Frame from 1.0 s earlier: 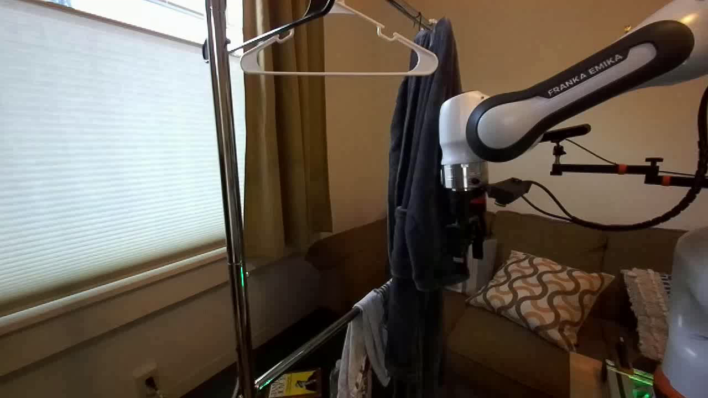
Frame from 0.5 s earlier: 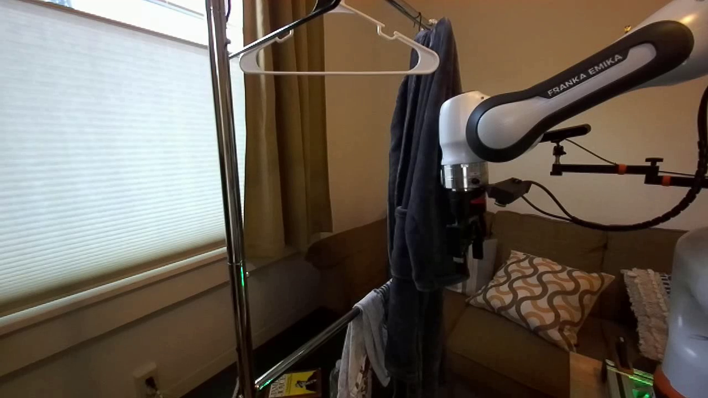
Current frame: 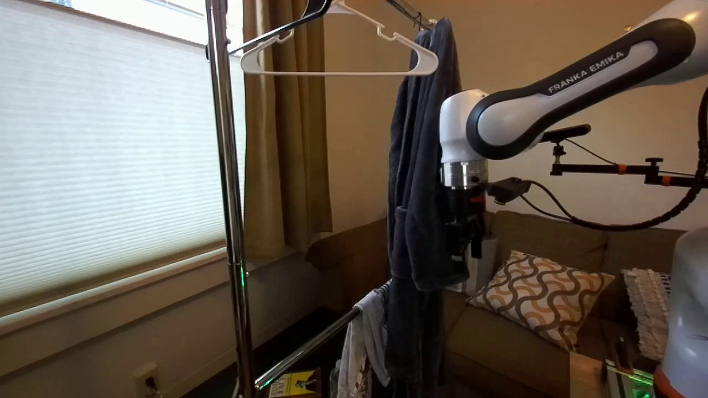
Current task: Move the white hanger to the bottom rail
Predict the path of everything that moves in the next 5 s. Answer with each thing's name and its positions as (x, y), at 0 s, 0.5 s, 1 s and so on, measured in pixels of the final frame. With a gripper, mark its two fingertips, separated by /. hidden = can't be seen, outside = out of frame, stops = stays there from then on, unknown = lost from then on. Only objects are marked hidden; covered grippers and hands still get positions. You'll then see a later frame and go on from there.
white plastic hanger: (338, 41) (338, 41) (338, 41) (338, 41) (338, 41) (338, 41) (338, 41) (338, 42) (340, 30) (343, 14) (348, 14)
gripper: (477, 258)/(462, 272) (460, 215)/(448, 219) (474, 156)/(468, 152) (470, 97)/(465, 83) (480, 45)/(478, 20) (472, 44)/(467, 31) (441, 48)/(444, 39) (427, 60)/(428, 52) (417, 75)/(417, 73) (419, 66)/(419, 66) (448, 23)/(448, 21)

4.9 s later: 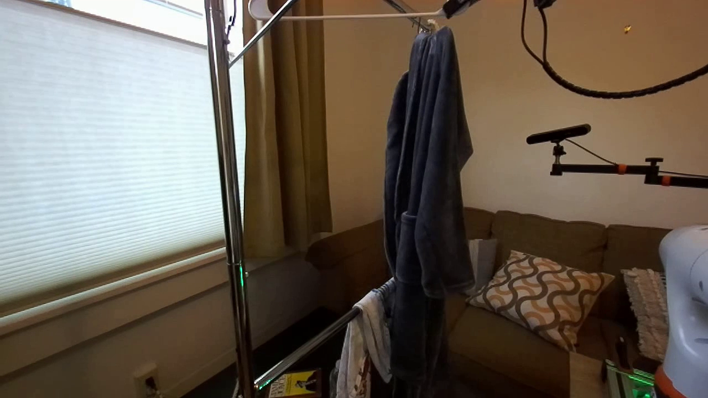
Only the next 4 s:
white plastic hanger: (345, 1) (365, 108) (400, 243) (434, 288) (414, 320) (383, 341) (340, 342) (335, 358) (356, 386)
gripper: (442, 18)/(443, 17) (465, 121)/(466, 121) (499, 236)/(500, 236) (522, 249)/(522, 249) (504, 263)/(505, 264) (468, 314)/(469, 316) (410, 300)/(410, 302) (397, 310)/(396, 311) (405, 326)/(402, 330)

